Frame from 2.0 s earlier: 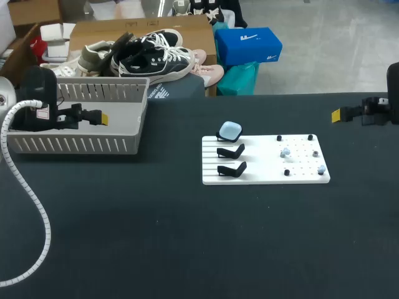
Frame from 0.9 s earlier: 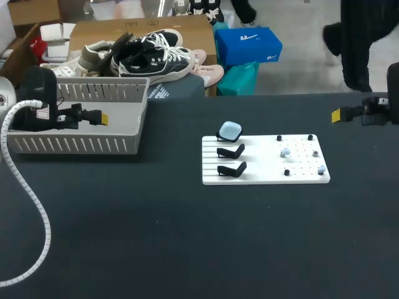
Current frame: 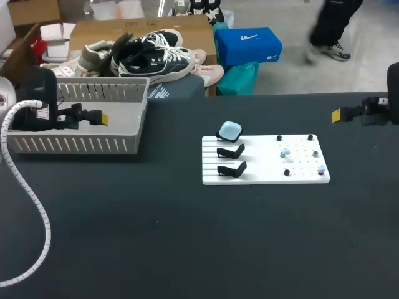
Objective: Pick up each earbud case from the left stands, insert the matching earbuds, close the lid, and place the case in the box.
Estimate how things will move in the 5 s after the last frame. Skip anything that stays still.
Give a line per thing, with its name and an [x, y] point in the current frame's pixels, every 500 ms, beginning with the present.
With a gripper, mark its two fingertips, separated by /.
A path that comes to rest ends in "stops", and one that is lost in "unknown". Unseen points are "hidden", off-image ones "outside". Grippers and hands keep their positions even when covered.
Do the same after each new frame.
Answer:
robot's left gripper: [78, 125]/[106, 122] [98, 102]/[122, 114] [134, 83]/[146, 106] [167, 91]/[170, 116] [191, 106]/[193, 129] [201, 116]/[203, 132] [207, 121]/[209, 134] [213, 122]/[215, 134] [218, 125]/[219, 136] [222, 127]/[223, 138] [223, 126]/[224, 137]

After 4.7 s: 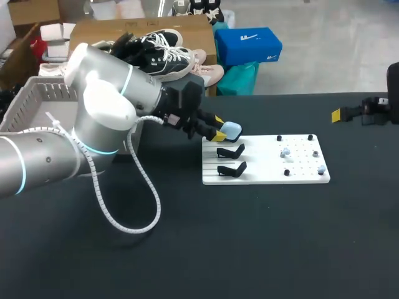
light blue earbud case: [230, 131] [230, 131] [230, 128] [229, 124] [228, 120] [228, 118] [227, 116] [225, 119] [230, 123] [243, 135] [254, 145]
robot's left gripper: [223, 127]/[224, 137] [224, 126]/[225, 137] [226, 127]/[227, 138] [226, 128]/[227, 135] [224, 122]/[225, 128] [223, 111]/[224, 117] [223, 116]/[223, 124] [221, 118]/[221, 126] [228, 123]/[229, 131] [245, 136]/[246, 145] [250, 144]/[251, 152]
robot's right gripper: [334, 118]/[362, 120] [334, 118]/[362, 120] [334, 118]/[362, 120] [334, 118]/[362, 120] [334, 118]/[362, 120] [334, 118]/[362, 120] [334, 118]/[362, 120] [334, 118]/[362, 120] [334, 118]/[362, 120] [333, 121]/[360, 121] [313, 140]/[339, 135]

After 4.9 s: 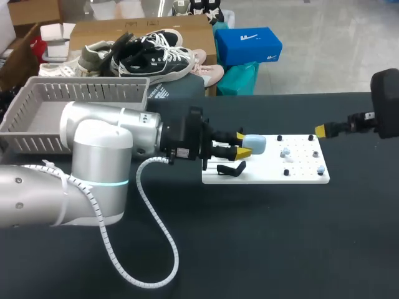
robot's right gripper: [317, 134]/[344, 129] [301, 157]/[327, 149] [274, 165]/[300, 157] [258, 160]/[284, 153] [261, 155]/[288, 148] [261, 155]/[288, 148] [261, 153]/[289, 147] [261, 140]/[289, 134] [304, 142]/[333, 130] [321, 162]/[352, 147] [317, 172]/[339, 160]

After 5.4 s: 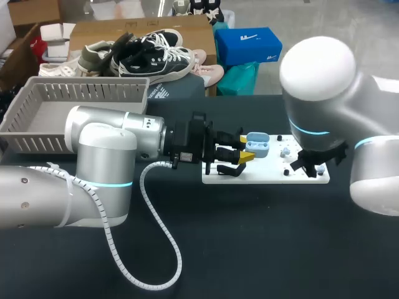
light blue earbud: [321, 169] [321, 169] [321, 169] [321, 169] [321, 169] [322, 166] [321, 155] hidden hidden hidden hidden
robot's right gripper: [316, 172]/[335, 162] [316, 173]/[331, 164] [318, 174]/[331, 167] [318, 173]/[329, 166] [321, 172]/[326, 169] [321, 168]/[326, 165] [312, 148]/[318, 145] [287, 146]/[294, 143] [271, 148]/[278, 145] [273, 142]/[280, 140] [277, 143]/[284, 141]

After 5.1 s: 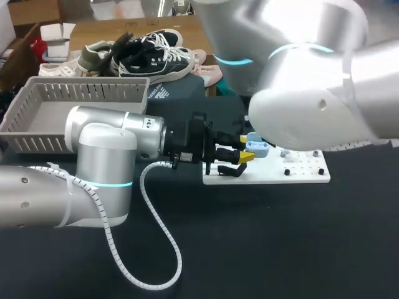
light blue earbud: hidden hidden [270, 140] [267, 139] [266, 139] [264, 139] [264, 139] [264, 140] [264, 140] [263, 145] [263, 145]
robot's right gripper: [278, 143]/[285, 141] [272, 139]/[279, 138] [273, 139]/[280, 139] [266, 139]/[273, 139] [264, 139]/[271, 139] [263, 141]/[270, 141] [263, 142]/[270, 142] [263, 143]/[270, 144] [263, 145]/[270, 145] [258, 143]/[271, 143] [272, 129]/[292, 133]

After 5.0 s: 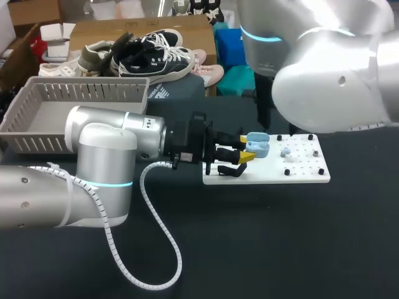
light blue earbud: [286, 152] [286, 152] [286, 152] [286, 152] [286, 152] [286, 152] [285, 152] [285, 152] [287, 148] [293, 134] [298, 123]
robot's right gripper: [272, 129]/[292, 133] [295, 132]/[315, 139] [294, 138]/[314, 147] [287, 146]/[304, 153] [283, 148]/[299, 154] [281, 149]/[295, 155] [280, 150]/[294, 156] [284, 151]/[290, 154] [283, 149]/[288, 152] [296, 134]/[301, 137] [289, 115]/[296, 117]

